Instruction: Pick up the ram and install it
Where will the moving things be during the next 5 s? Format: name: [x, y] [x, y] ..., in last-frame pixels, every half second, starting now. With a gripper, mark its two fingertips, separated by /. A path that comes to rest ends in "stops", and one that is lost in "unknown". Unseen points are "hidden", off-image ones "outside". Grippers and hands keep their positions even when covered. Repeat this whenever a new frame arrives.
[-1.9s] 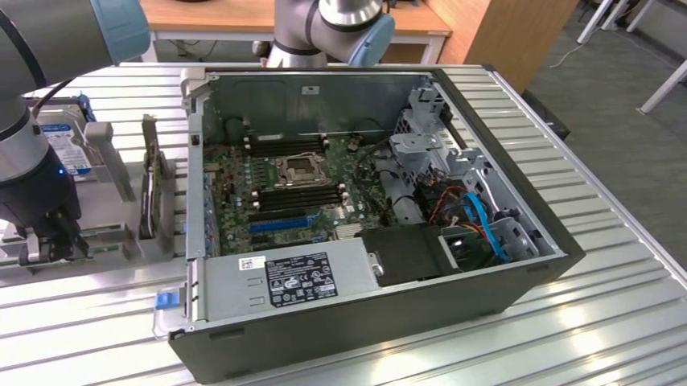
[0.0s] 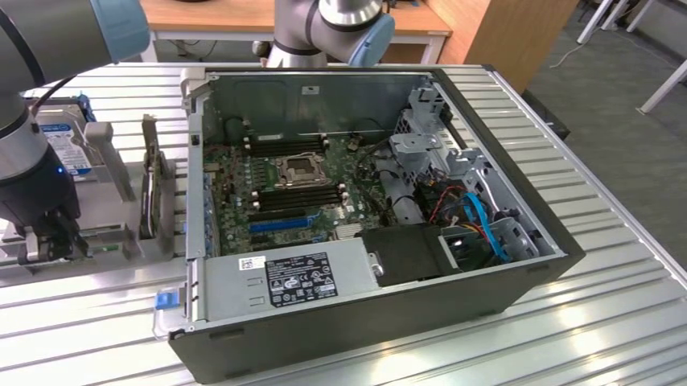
green RAM stick: [59, 257] [57, 255] [55, 253] [53, 251] [51, 249] [48, 244] [44, 239] [40, 233] [37, 228] [33, 222] [29, 216]
black robot gripper: [77, 257]/[78, 252] [75, 255]/[76, 250] [72, 252]/[73, 247] [70, 250]/[71, 245] [68, 248]/[69, 242] [64, 243]/[65, 238] [60, 237]/[61, 232] [57, 232]/[58, 226] [54, 226]/[55, 221] [50, 221]/[52, 216] [47, 215]/[48, 209]

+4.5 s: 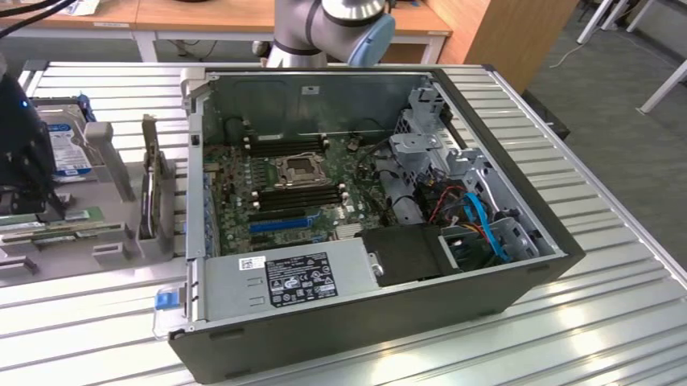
green RAM stick: [33, 222] [29, 216] [26, 210] [23, 205] [20, 200] [18, 196] [15, 191] [12, 185] [9, 180] [7, 175] [5, 170]
black robot gripper: [50, 221]/[52, 216] [47, 215]/[48, 209] [43, 209]/[44, 204] [39, 204]/[40, 198] [36, 199]/[38, 194] [34, 195]/[35, 190] [31, 190]/[32, 185] [27, 185]/[28, 180] [24, 180]/[25, 175] [20, 175]/[21, 169] [17, 170]/[18, 164]

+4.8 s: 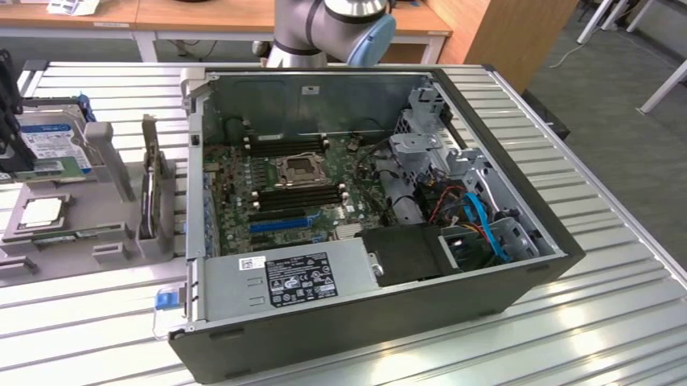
green RAM stick: [5, 172] [4, 167] [2, 163] [1, 160] [1, 157] [0, 153] [8, 153] [16, 153] [24, 153] [32, 152] [41, 152]
black robot gripper: [18, 172]/[19, 166] [16, 167]/[17, 162] [13, 163]/[14, 158] [11, 160]/[12, 154] [8, 156]/[10, 150] [6, 152]/[7, 147] [17, 152]/[18, 146] [28, 151]/[30, 146] [39, 151]/[41, 145] [49, 150]/[52, 145] [59, 149]/[61, 144]

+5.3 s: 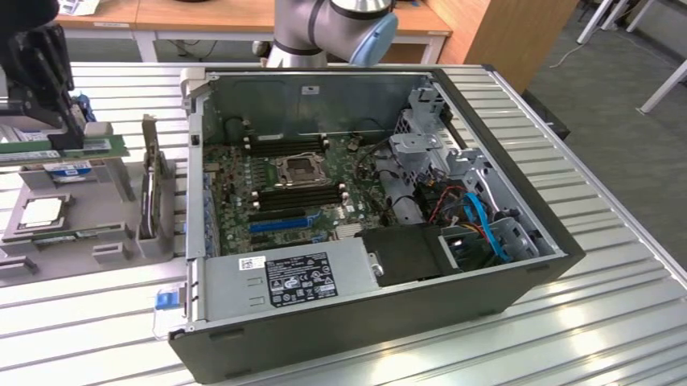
green RAM stick: [47, 151] [57, 151] [65, 150] [76, 149] [85, 148] [93, 148] [105, 147] [116, 147] [128, 146] [141, 145] [153, 144]
black robot gripper: [67, 149]/[69, 144] [79, 148]/[81, 143] [88, 148]/[90, 142] [99, 147]/[101, 142] [108, 146]/[110, 141] [117, 146]/[119, 140] [128, 145]/[130, 140] [140, 145]/[142, 139] [152, 144]/[153, 138] [164, 143]/[165, 138] [176, 142]/[177, 137]

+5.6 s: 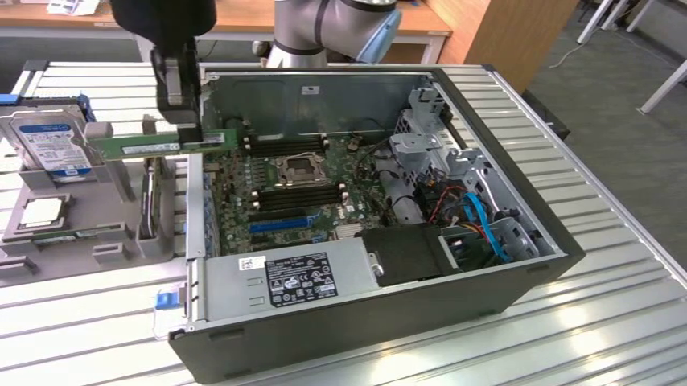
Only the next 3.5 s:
green RAM stick: [167, 144] [178, 143] [191, 143] [201, 142] [214, 142] [223, 141] [232, 140] [243, 140]
black robot gripper: [190, 142]/[191, 136] [201, 141]/[202, 136] [213, 140]/[214, 135] [223, 140]/[224, 135] [236, 139]/[236, 134] [245, 139]/[245, 133] [254, 138]/[254, 133] [265, 137]/[265, 132]

